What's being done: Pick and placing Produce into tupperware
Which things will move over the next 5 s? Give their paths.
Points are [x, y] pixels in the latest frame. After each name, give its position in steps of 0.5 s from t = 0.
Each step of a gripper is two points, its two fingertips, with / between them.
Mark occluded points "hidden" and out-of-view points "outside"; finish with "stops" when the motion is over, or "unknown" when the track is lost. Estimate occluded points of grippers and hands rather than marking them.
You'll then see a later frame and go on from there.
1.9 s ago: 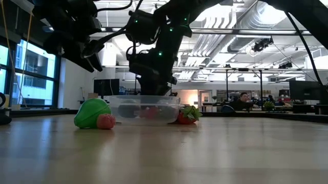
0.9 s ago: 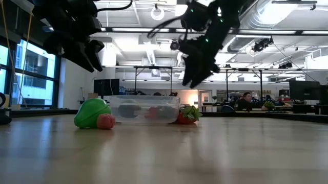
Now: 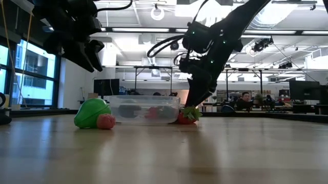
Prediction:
clear plastic tupperware: [145, 109] [143, 109] [140, 109] [138, 109] stops
red strawberry with green leaves: [191, 115] [191, 115] [191, 115] [192, 115] [198, 115] stops
small purple eggplant: [179, 120] [179, 120] [178, 119] [177, 118] [176, 118] [178, 112] [181, 104] [171, 81] [149, 74] [143, 97] [140, 109]
pinkish red fruit: [153, 113] [152, 113] [149, 113] [146, 113] stops
dark avocado: [129, 109] [128, 109] [126, 109] [123, 109] stops
robot's right gripper: [186, 108]/[189, 109] [181, 109]/[184, 110] [178, 113]/[181, 113] [175, 116]/[178, 115] [175, 121]/[178, 120] [172, 117]/[174, 117] [174, 115]/[177, 114] [173, 76]/[176, 78] [149, 77]/[152, 79] [142, 101]/[145, 101] [142, 102]/[146, 101]

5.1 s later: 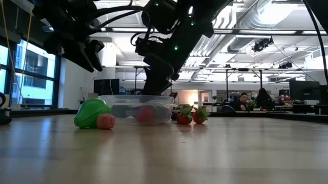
red strawberry with green leaves: [200, 116] [200, 116] [200, 116] [200, 116] [201, 116] [201, 116] [189, 80] [159, 78] [158, 105] [158, 107] [159, 111]
robot's right gripper: [142, 102]/[146, 101] [178, 83]/[186, 84] [190, 105]/[201, 108] [192, 119]/[203, 120] [195, 120]/[203, 121] [196, 120]/[202, 120] [182, 85]/[187, 87] [153, 82]/[157, 84] [148, 105]/[152, 104] [146, 104]/[152, 103] [150, 87]/[157, 85]

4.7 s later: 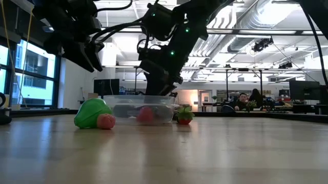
red strawberry with green leaves: [184, 116] [184, 116] [184, 116] [184, 116] [184, 116] [182, 116] [182, 116] [182, 116] [183, 105] [184, 83] [168, 91]
robot's right gripper: [146, 104]/[152, 103] [158, 76]/[165, 74] [182, 87]/[191, 87] [195, 111]/[201, 112] [188, 122]/[193, 121] [182, 116]/[186, 117] [178, 123]/[182, 122] [178, 123]/[182, 123] [181, 123]/[184, 123] [177, 81]/[180, 82] [157, 93]/[160, 93]

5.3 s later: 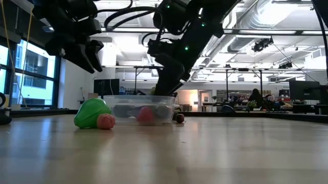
red strawberry with green leaves: [159, 97] [162, 103] [163, 109] stops
dark red cherry: [180, 119] [180, 119] [180, 119] [180, 119] [180, 119] [180, 119] [179, 119] [181, 116] [183, 98] [168, 74] [154, 99]
robot's right gripper: [155, 102]/[158, 101] [156, 104]/[161, 102] [169, 79]/[173, 79] [189, 99]/[191, 98] [178, 119]/[180, 117] [179, 122]/[180, 120] [179, 121]/[180, 120] [179, 121]/[180, 120] [185, 101]/[186, 100] [167, 73]/[168, 73] [151, 103]/[152, 102]

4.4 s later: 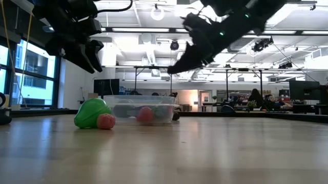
dark red cherry: [171, 70] [157, 94] [153, 104] hidden hidden hidden hidden hidden hidden hidden hidden
robot's right gripper: [172, 72]/[173, 73] [153, 100]/[154, 99] [149, 102]/[151, 101] [147, 97]/[150, 96] [155, 96]/[157, 95] [171, 97]/[175, 98] [175, 111]/[179, 111] [172, 114]/[178, 113] [172, 117]/[176, 116] [171, 119]/[175, 118] [172, 118]/[173, 118]

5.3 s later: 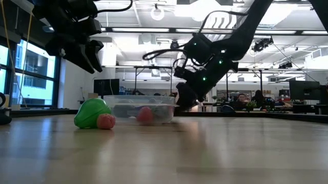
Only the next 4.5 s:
small black round berry: [176, 111] [164, 106] [153, 101] [145, 101] [144, 105] hidden hidden hidden hidden hidden
robot's right gripper: [172, 115]/[174, 115] [170, 87]/[172, 88] [152, 83]/[154, 83] [141, 100]/[143, 99] [141, 101]/[145, 100] [166, 58]/[167, 59] [210, 42]/[209, 44] [213, 45]/[213, 46] stops

